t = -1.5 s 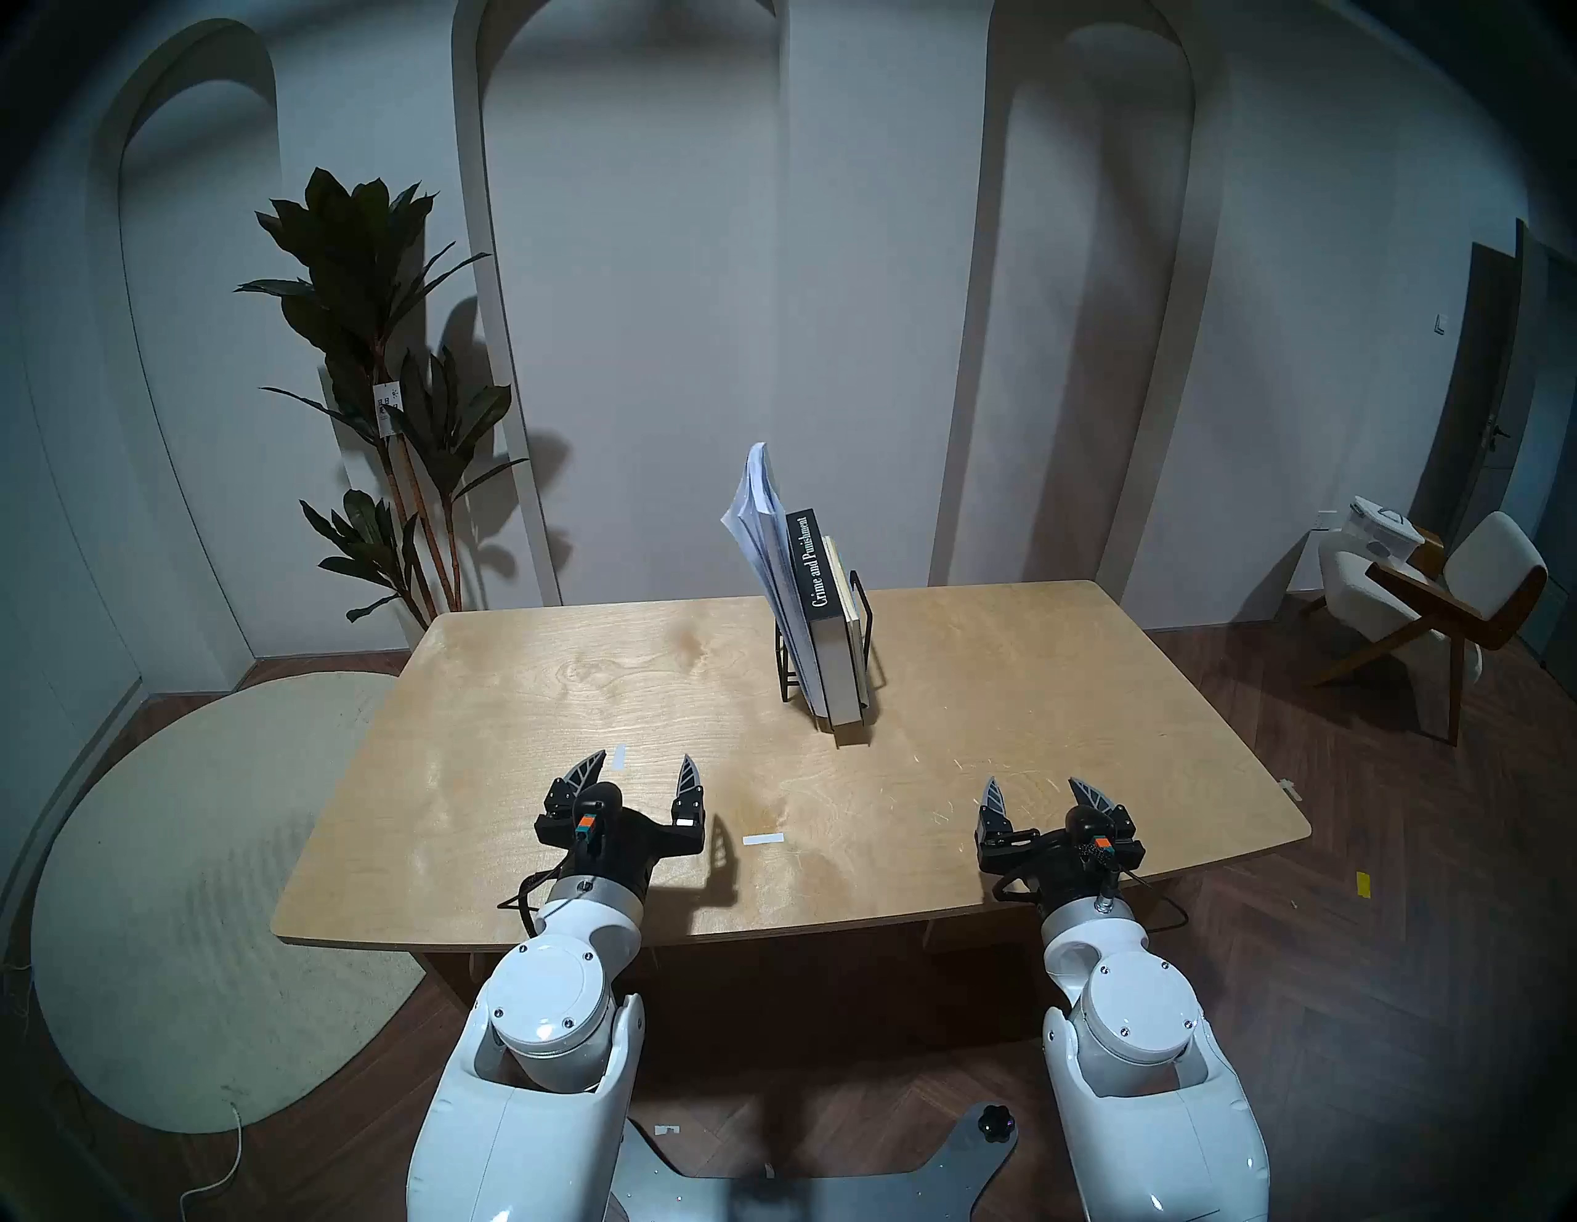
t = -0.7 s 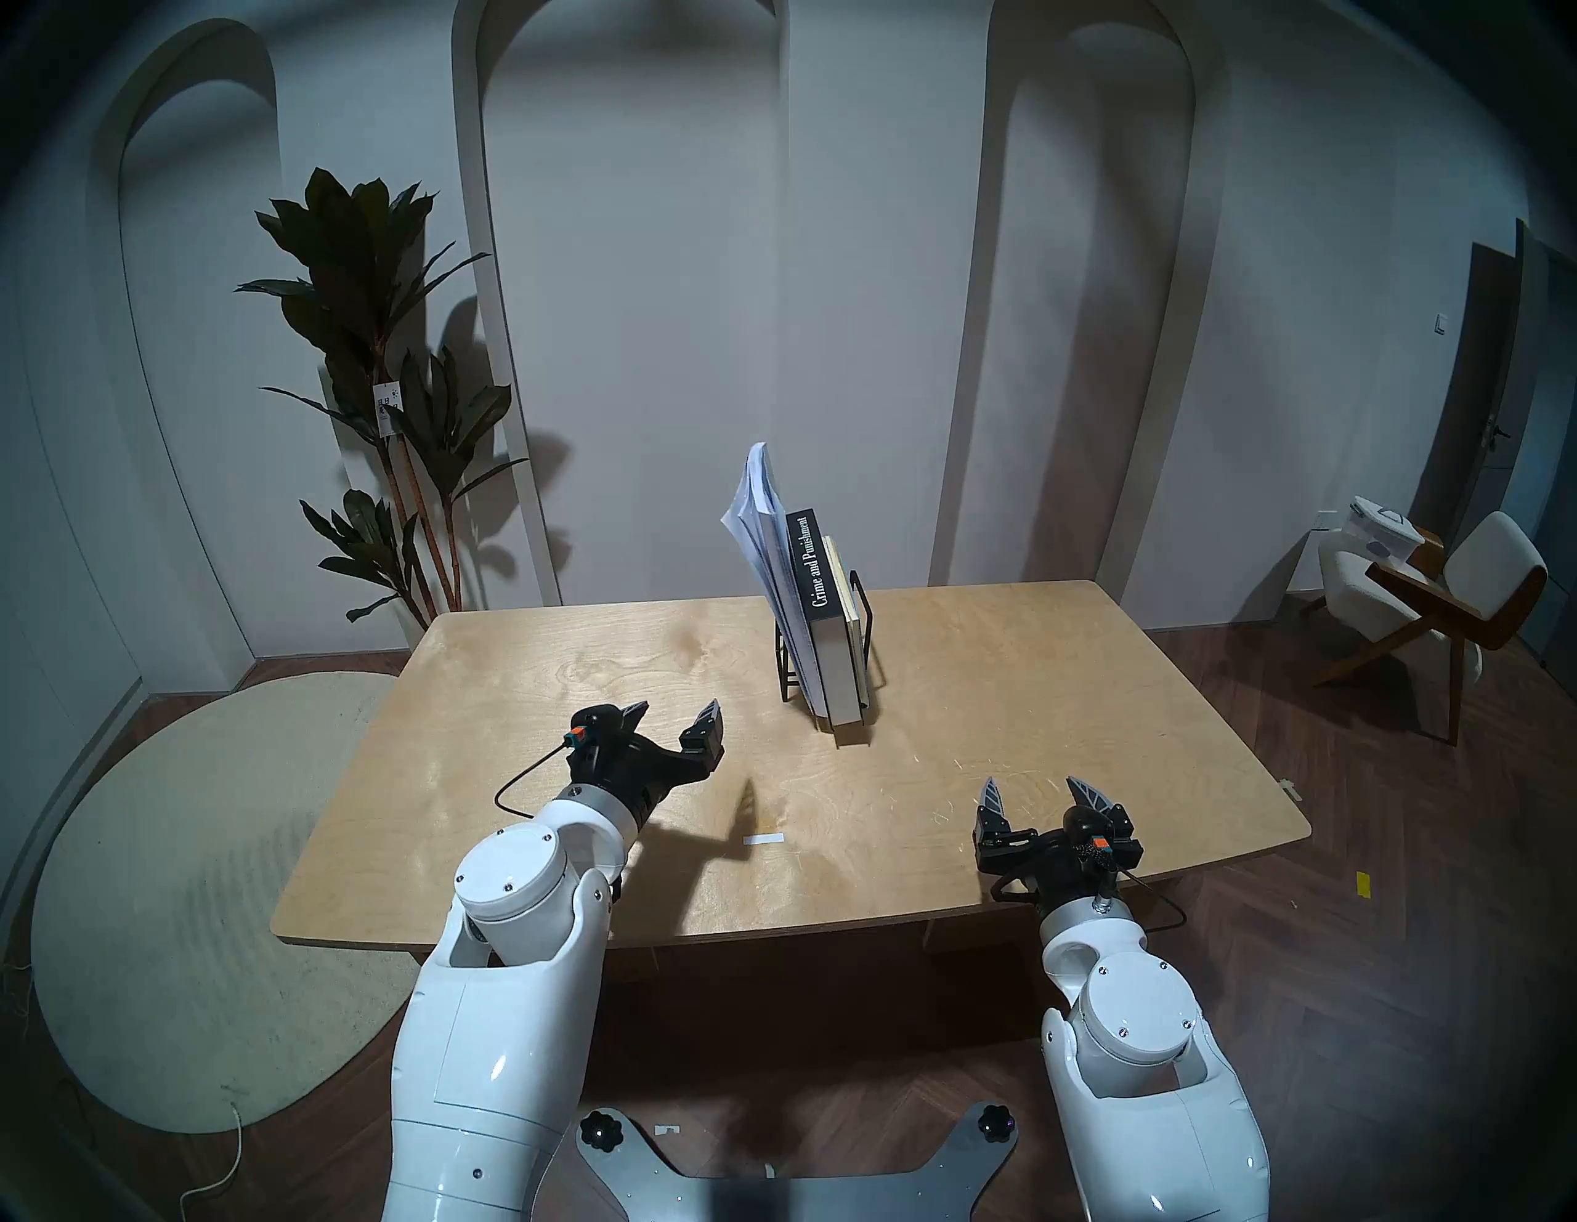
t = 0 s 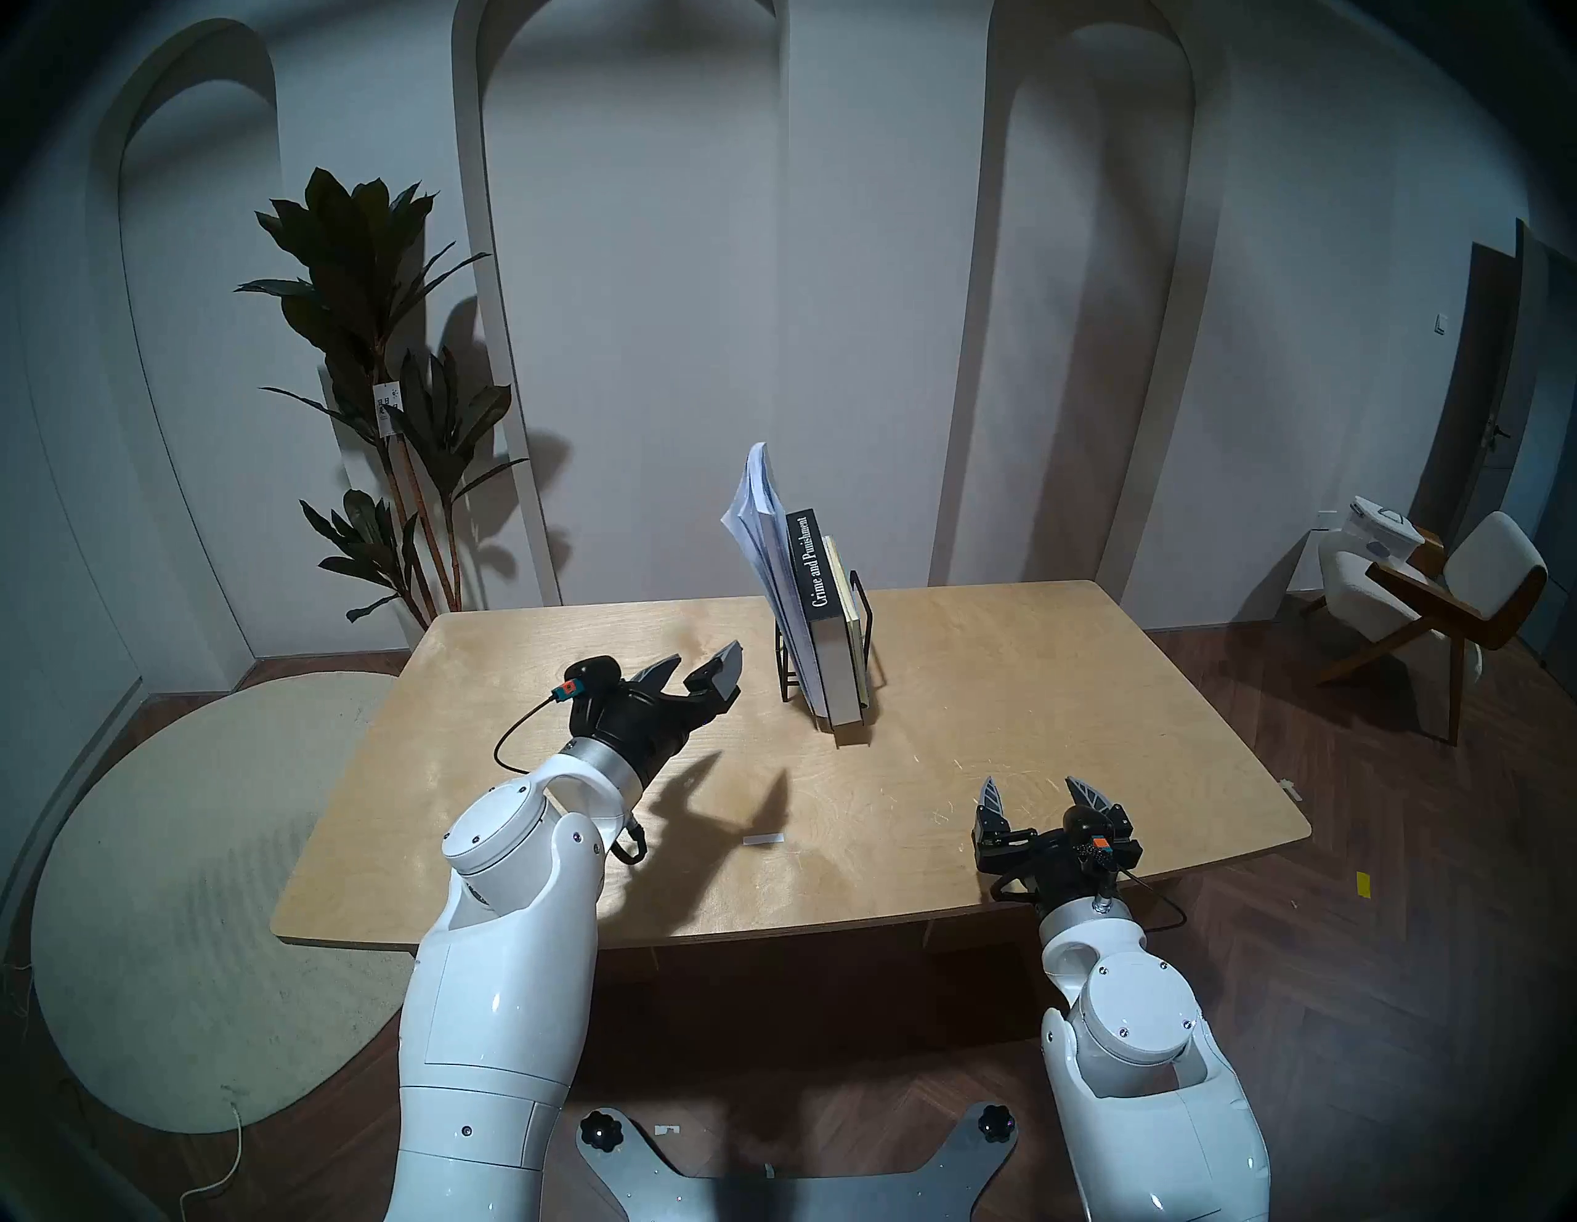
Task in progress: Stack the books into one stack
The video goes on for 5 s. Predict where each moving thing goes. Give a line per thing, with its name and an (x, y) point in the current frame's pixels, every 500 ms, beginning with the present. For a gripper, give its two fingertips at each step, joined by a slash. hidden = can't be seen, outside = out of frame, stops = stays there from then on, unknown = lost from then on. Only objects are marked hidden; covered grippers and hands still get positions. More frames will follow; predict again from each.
robot's left gripper: (680, 660)/(735, 647) (698, 622)/(760, 613) (717, 599)/(790, 599) (732, 597)/(803, 595) (731, 590)/(799, 584) (744, 581)/(812, 577) (736, 568)/(806, 565) (742, 570)/(811, 566) (751, 563)/(818, 559) (755, 553)/(821, 551) (790, 547)/(801, 547)

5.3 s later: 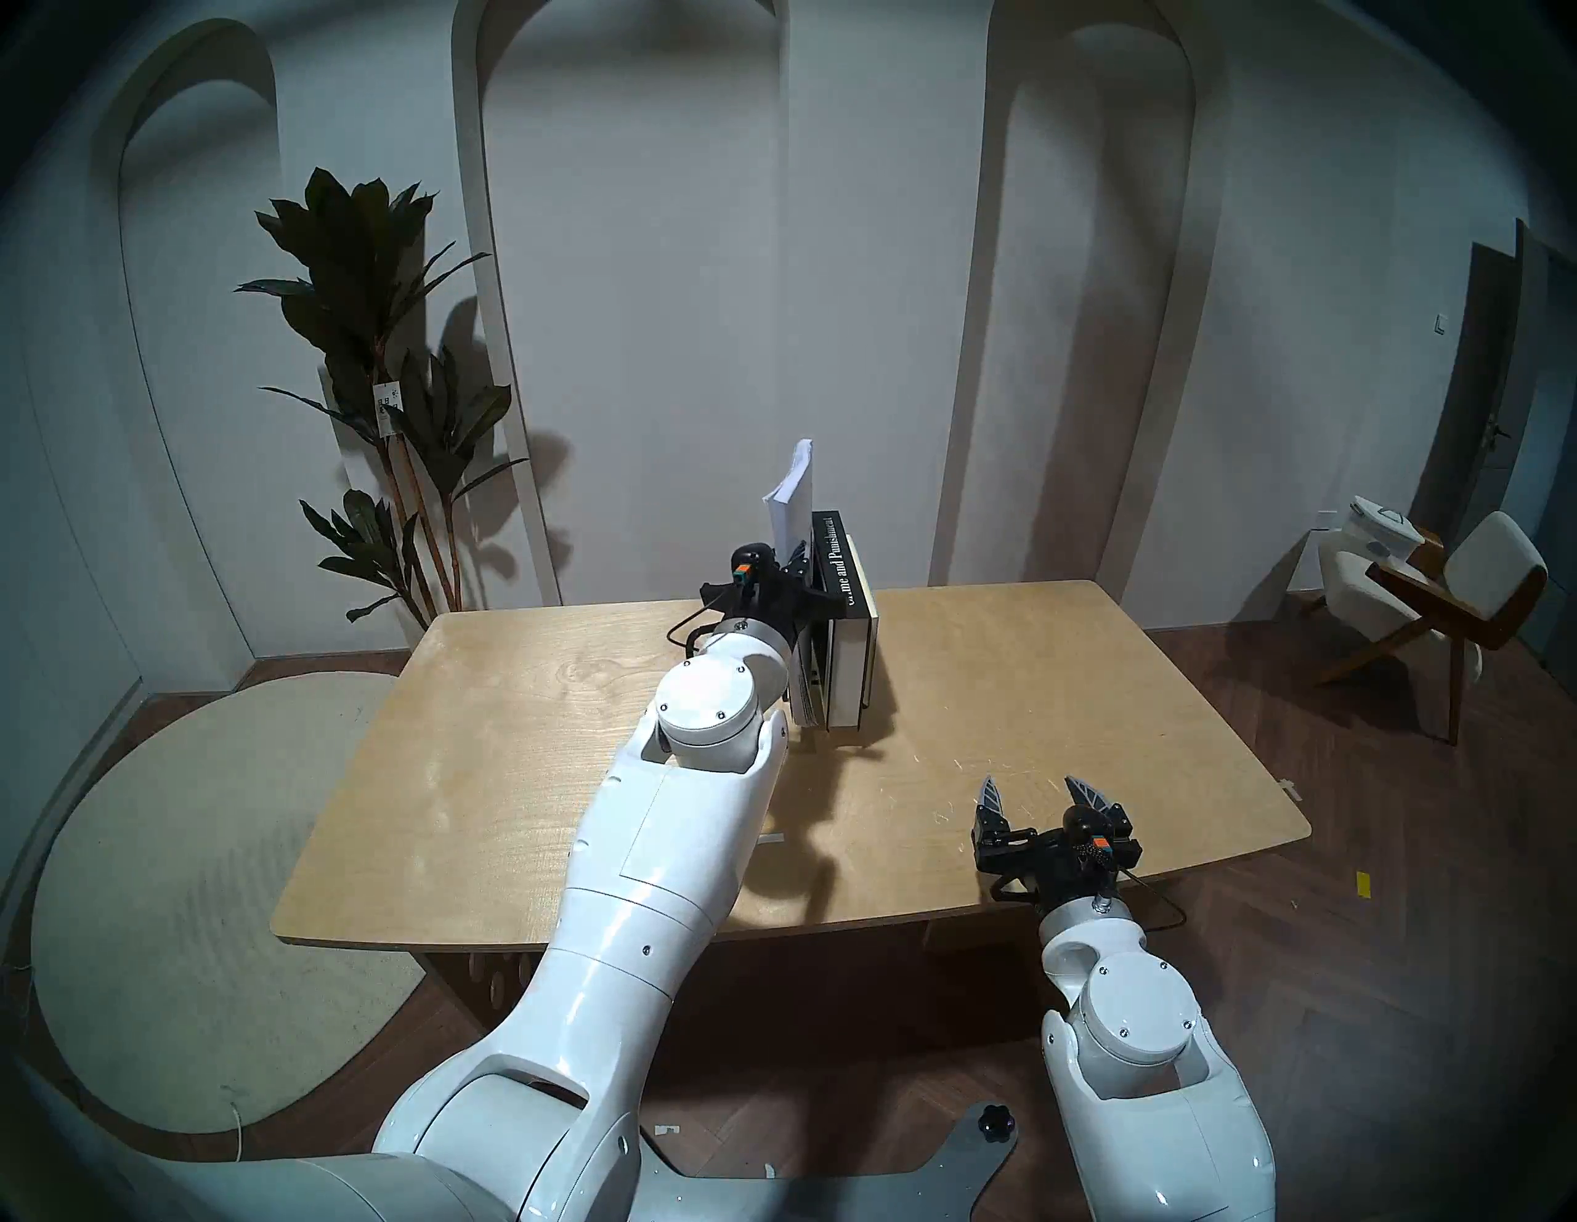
white paper booklet: (796, 577) (790, 548) (776, 522) (728, 511) (680, 500) (653, 520) (618, 515) (621, 530) (598, 567) (596, 605) (619, 649)
robot's left gripper: (794, 541)/(805, 542) (784, 526)/(796, 527) (784, 466)/(797, 467) (742, 409)/(756, 409) (669, 391)/(683, 389) (641, 457)/(655, 455) (618, 468)/(633, 471) (634, 499)/(647, 505) (649, 548)/(657, 556) (644, 597)/(645, 603) (684, 655)/(681, 659)

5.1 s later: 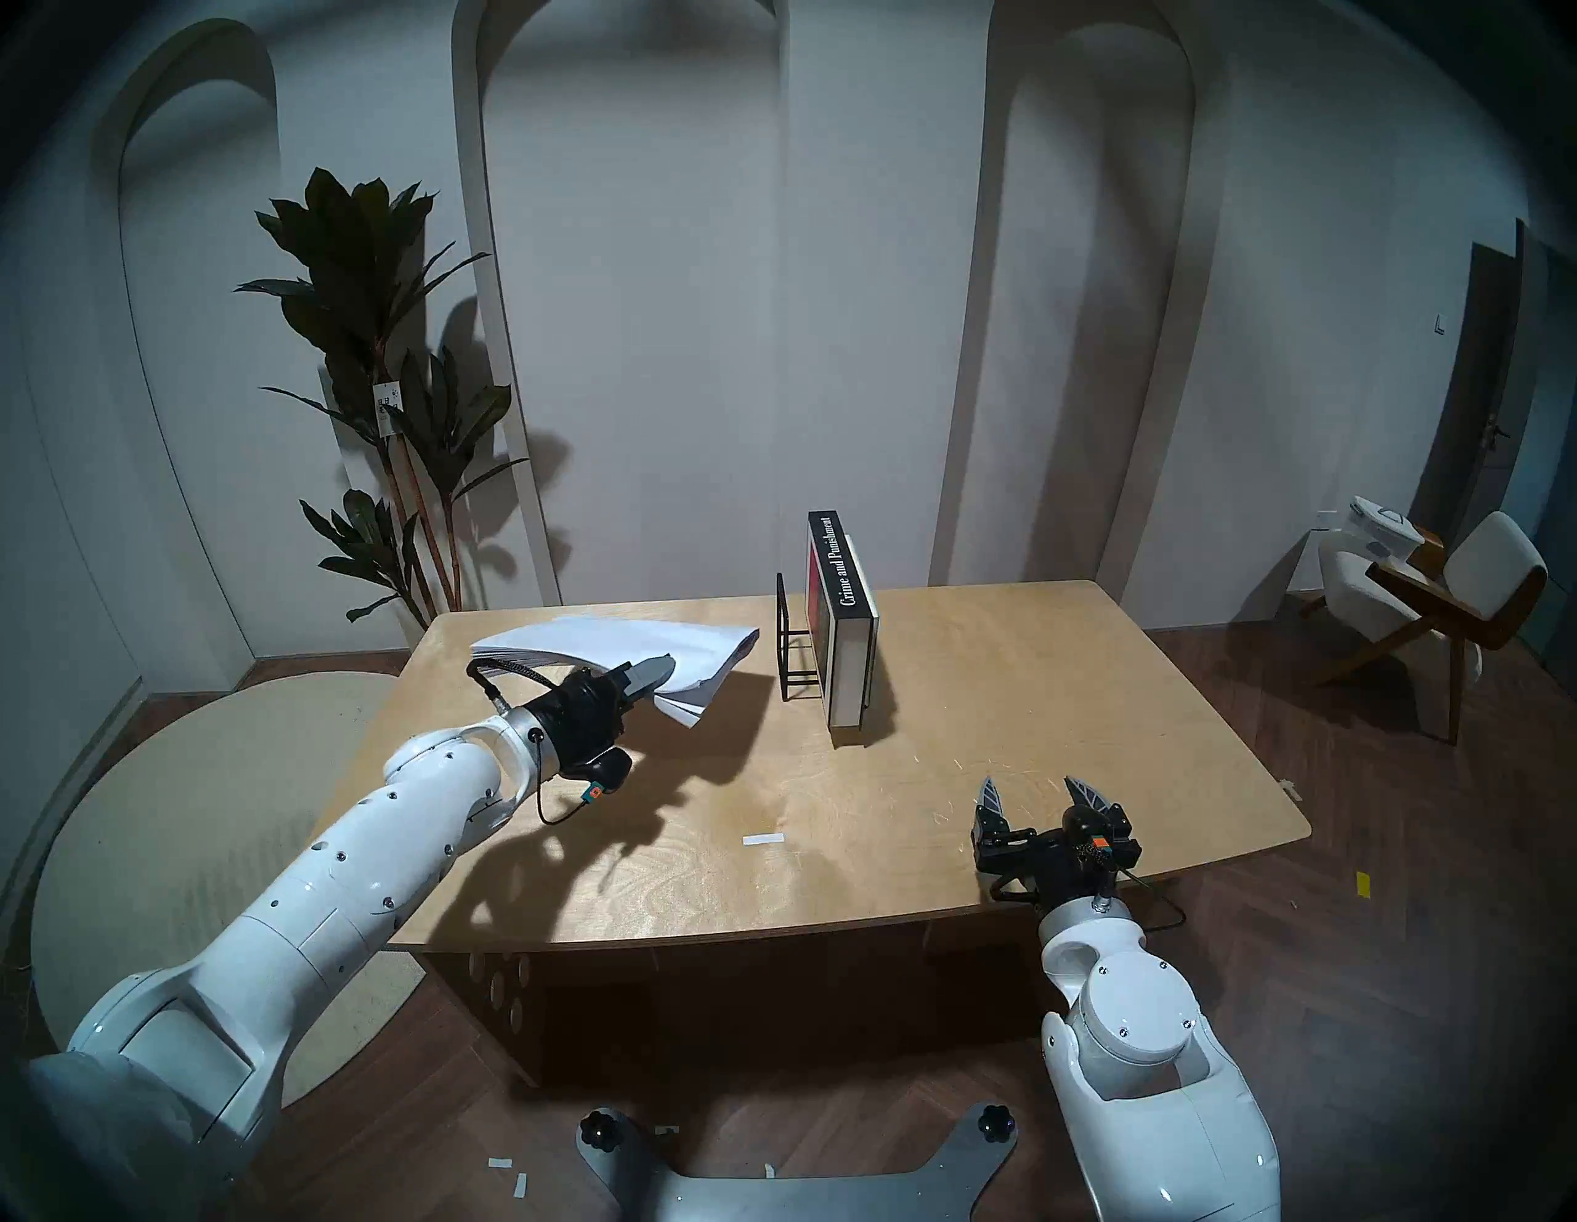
white paper booklet: (621, 658) (609, 692) (623, 691) (637, 690) (649, 705) stops
robot's left gripper: (676, 660)/(672, 664) (662, 698)/(656, 702) (699, 689)/(693, 692) (682, 687)/(641, 697) (717, 696)/(678, 711) (682, 588)/(664, 634) (589, 485)/(619, 542) (534, 457)/(591, 501) (502, 473)/(565, 508) (494, 491)/(558, 524) (494, 498)/(558, 532)
robot's right gripper: (1059, 776)/(986, 777) (1059, 776)/(986, 777) (1059, 776)/(986, 777) (1059, 776)/(986, 777) (1059, 776)/(986, 777) (1059, 777)/(985, 777) (1056, 776)/(982, 777) (1013, 743)/(937, 750) (993, 712)/(919, 727) (936, 684)/(864, 700) (914, 665)/(843, 678)

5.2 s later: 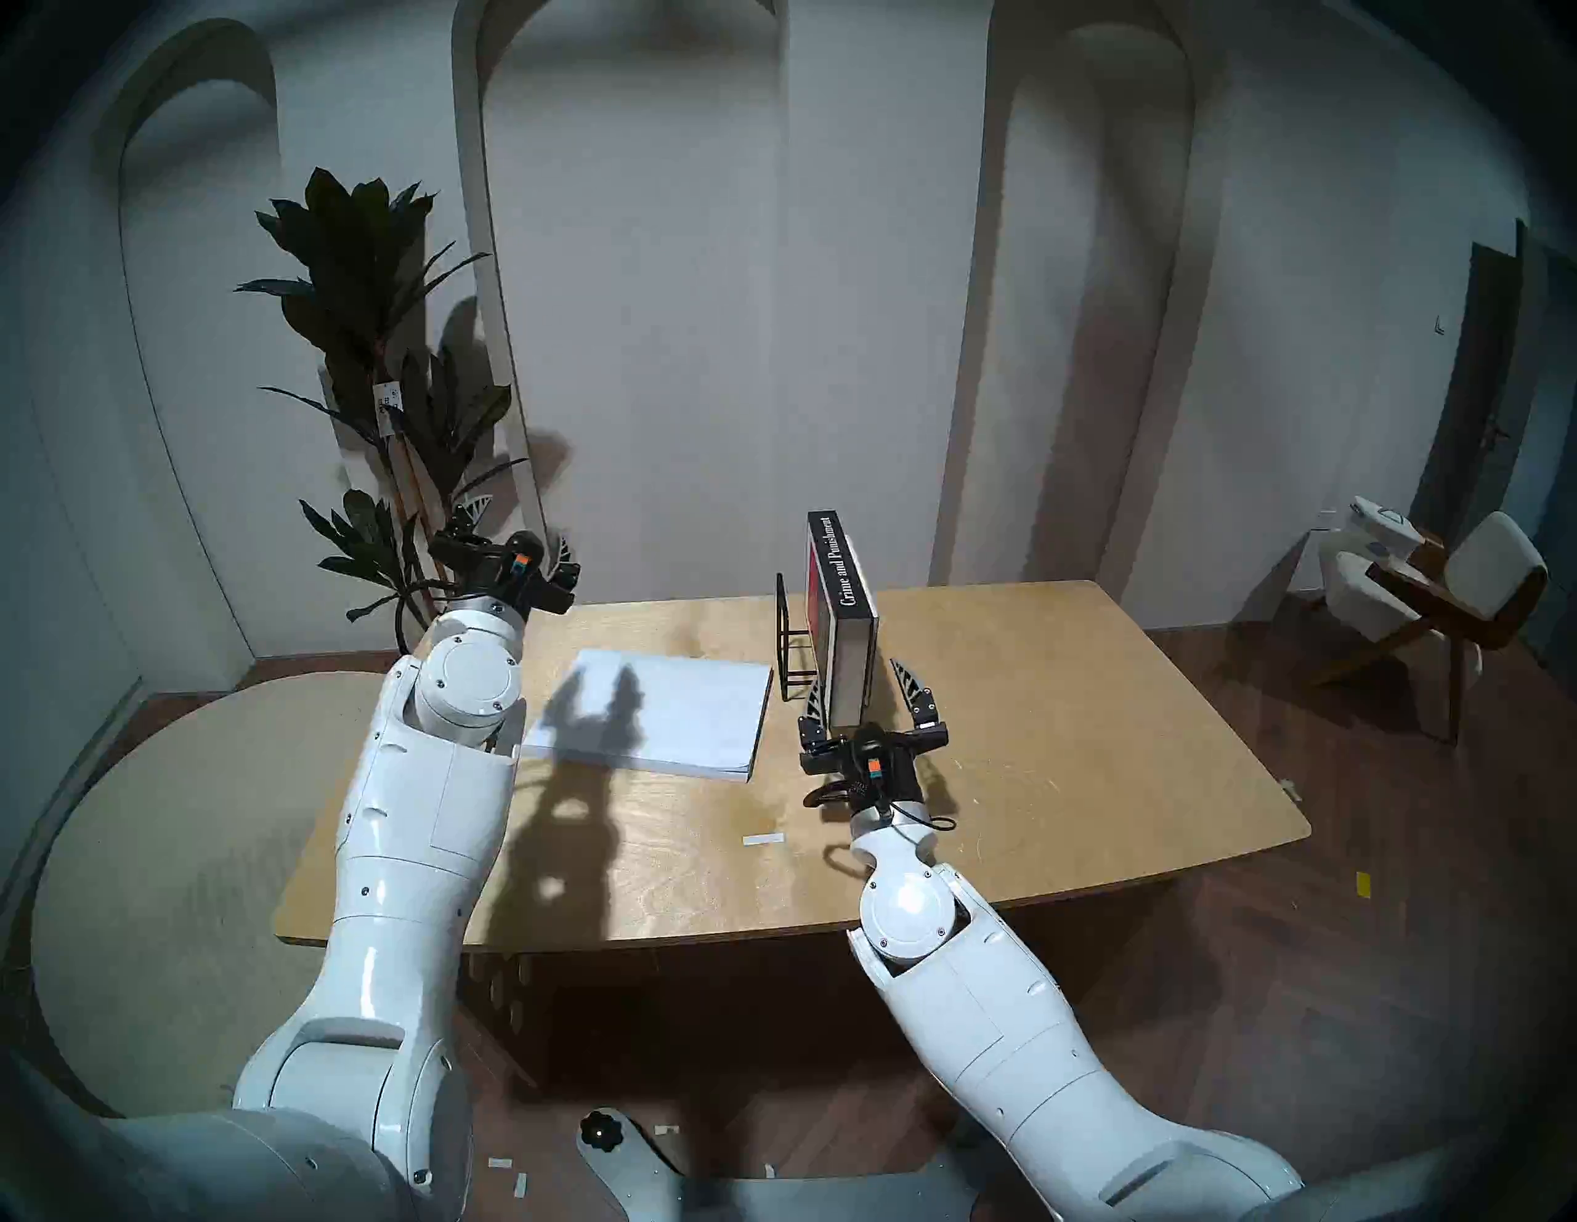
black hardcover book: (838, 616) (838, 616) (838, 616) (838, 616) (838, 616) (838, 615) (843, 611) (857, 597) (859, 564) (819, 545) (762, 556)
robot's right gripper: (891, 658)/(820, 674) (872, 647)/(803, 664) (860, 638)/(793, 659) (879, 645)/(812, 658) (858, 653)/(793, 670) (878, 648)/(813, 662) (864, 652)/(832, 659) (873, 646)/(848, 650) (878, 612)/(851, 616) (862, 580)/(833, 585) (799, 604)/(774, 619)

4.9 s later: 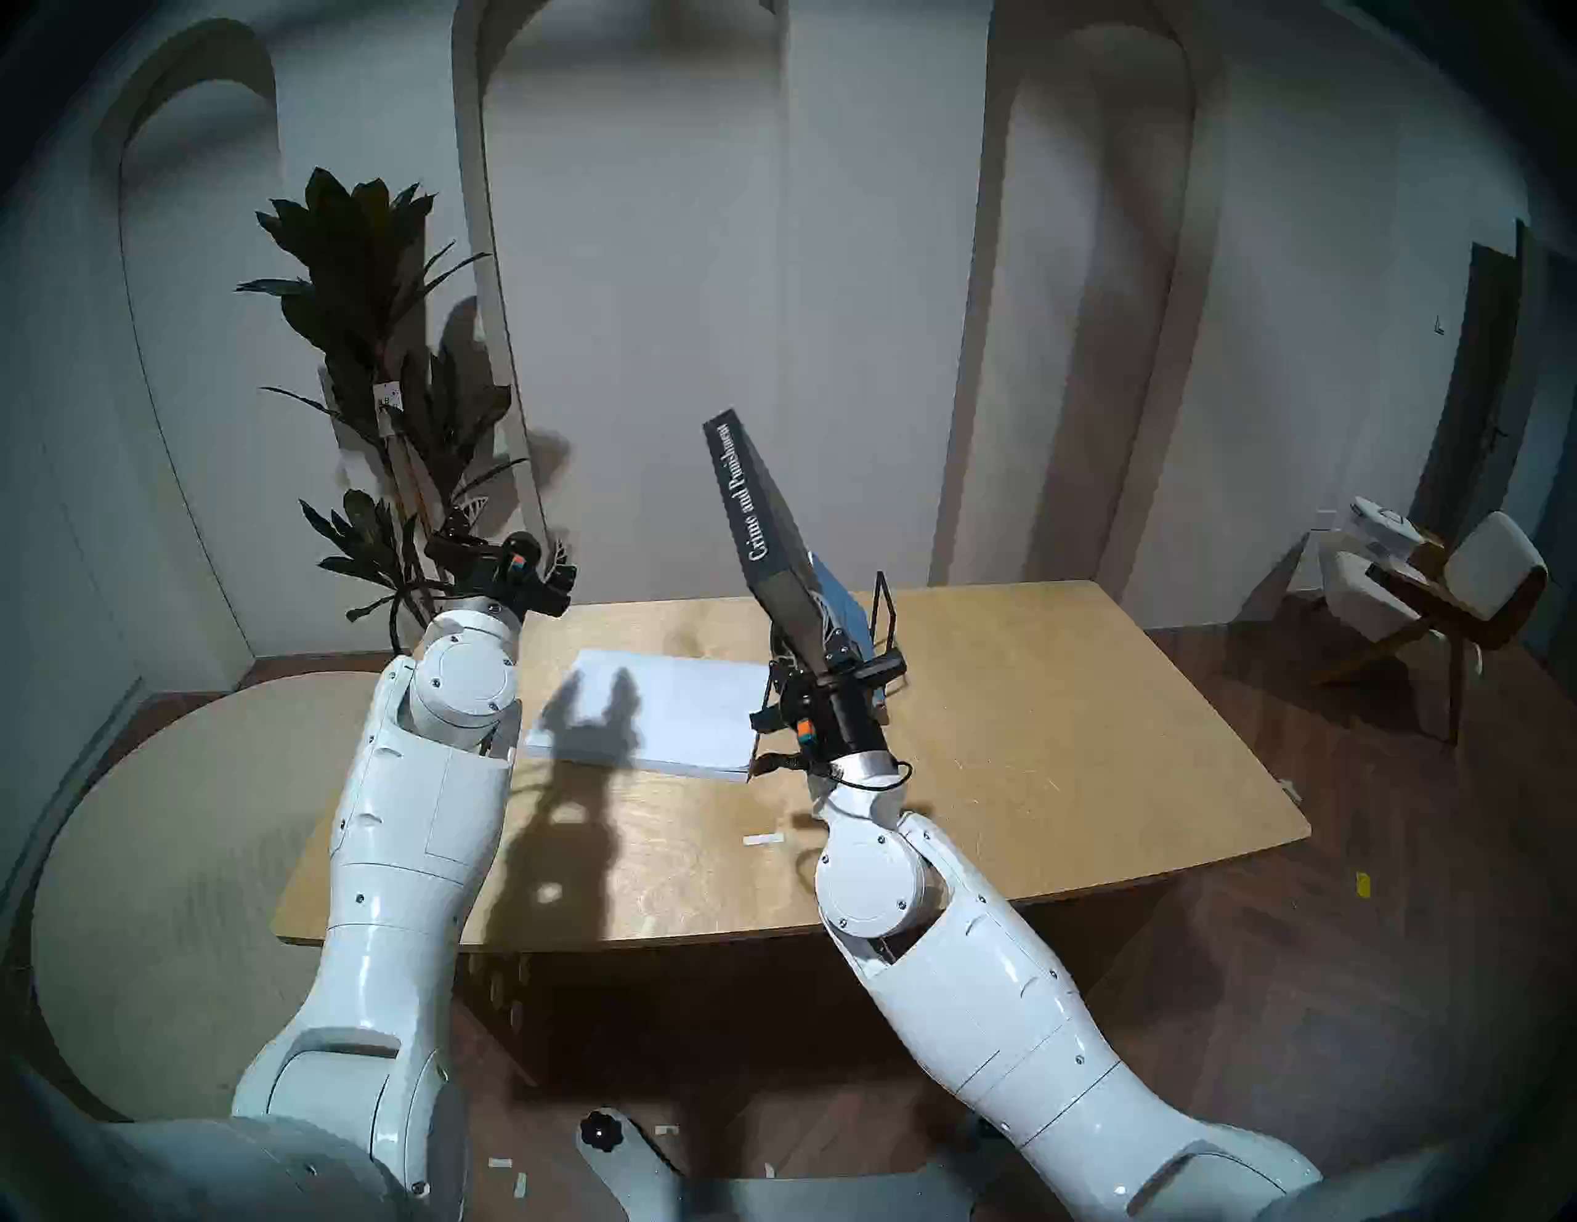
black hardcover book: (769, 545) (734, 604) (690, 650) (668, 683) (659, 688) (656, 697) (658, 722) stops
robot's right gripper: (810, 591)/(783, 603) (770, 646)/(751, 664) (731, 679)/(718, 701) (707, 708)/(698, 731) (693, 712)/(687, 736) (697, 713)/(691, 743) (717, 720)/(703, 787) (747, 712)/(708, 769) (742, 724)/(698, 779) (770, 668)/(712, 713) (878, 538)/(804, 569)

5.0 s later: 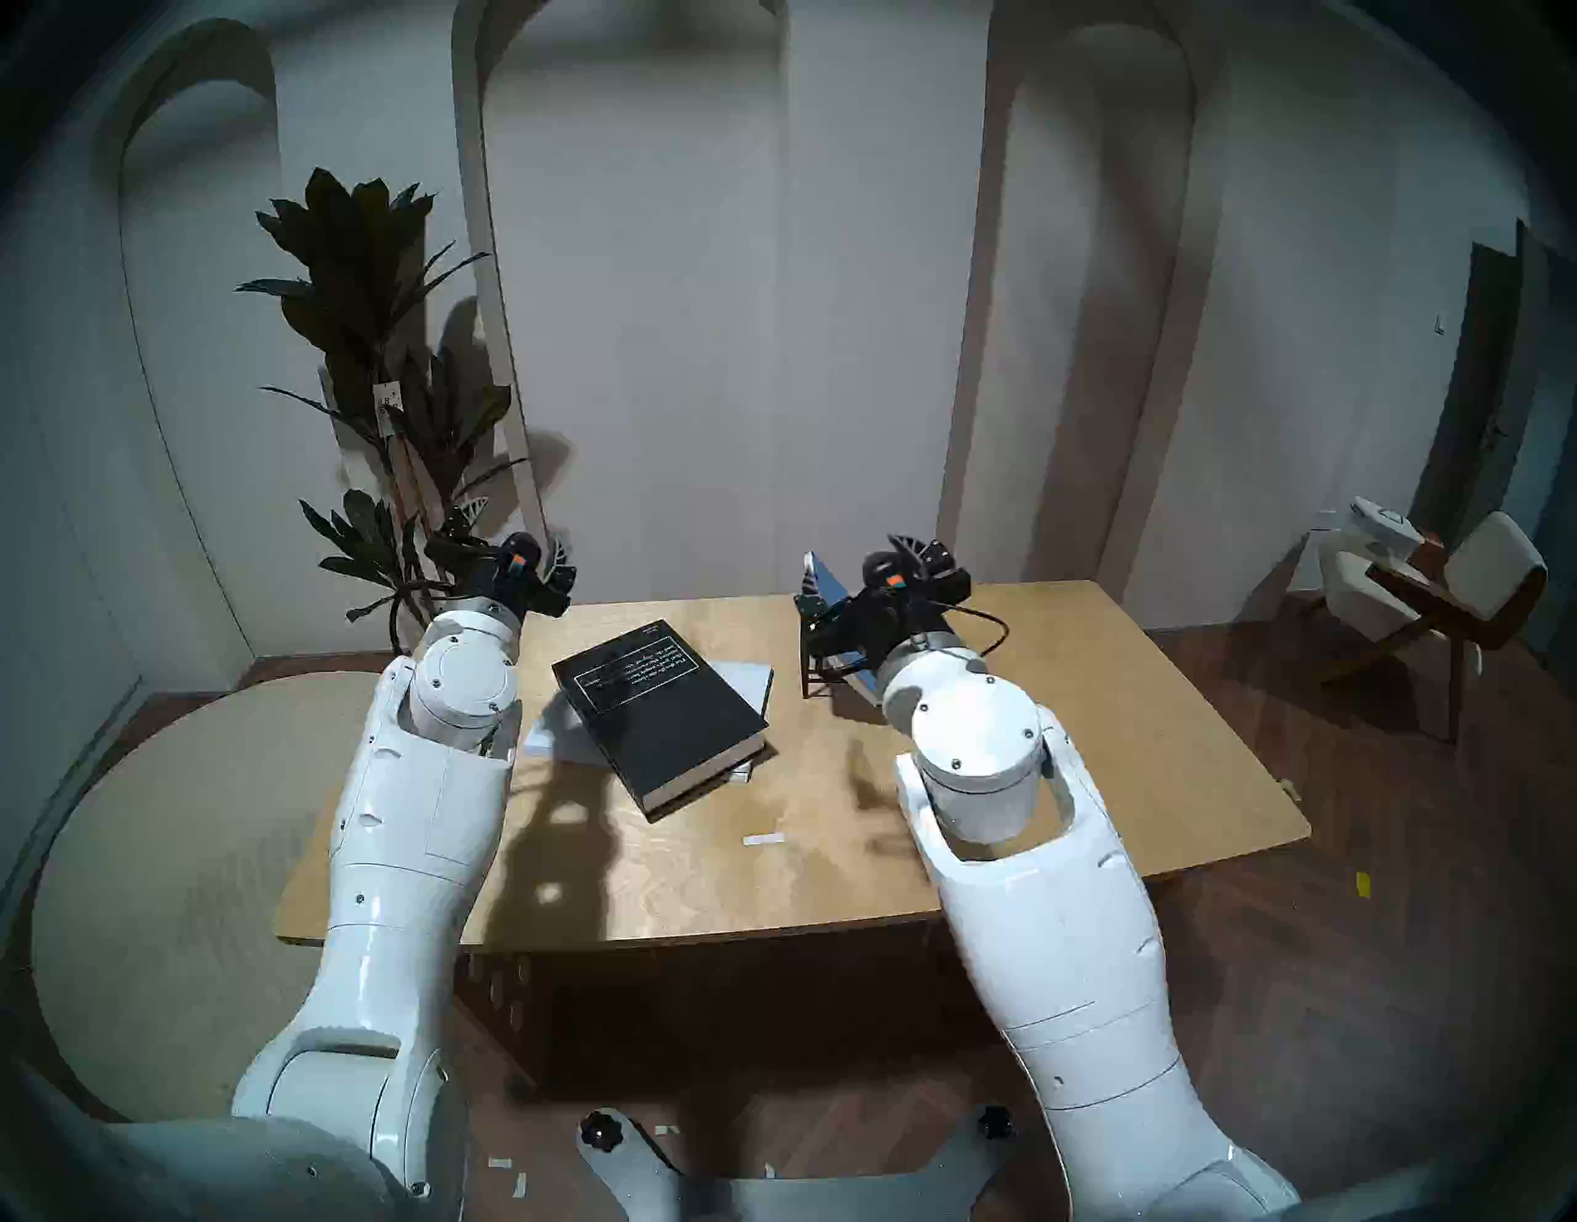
robot's left gripper: (490, 502)/(554, 537) (490, 502)/(554, 536) (490, 501)/(554, 536) (490, 501)/(554, 536) (492, 501)/(556, 536) (546, 441)/(595, 496) (639, 496)/(647, 552) (718, 599)/(696, 630) (762, 647)/(732, 654) (790, 595)/(773, 619) (824, 649)/(795, 684)
robot's right gripper: (878, 538)/(804, 569) (1036, 515)/(947, 525) (1221, 579)/(1129, 570) (1256, 679)/(1178, 664) (1250, 631)/(1170, 628) (1283, 639)/(1204, 634) (1262, 644)/(1185, 638) (1258, 669)/(1187, 656) (1249, 656)/(1179, 640) stops

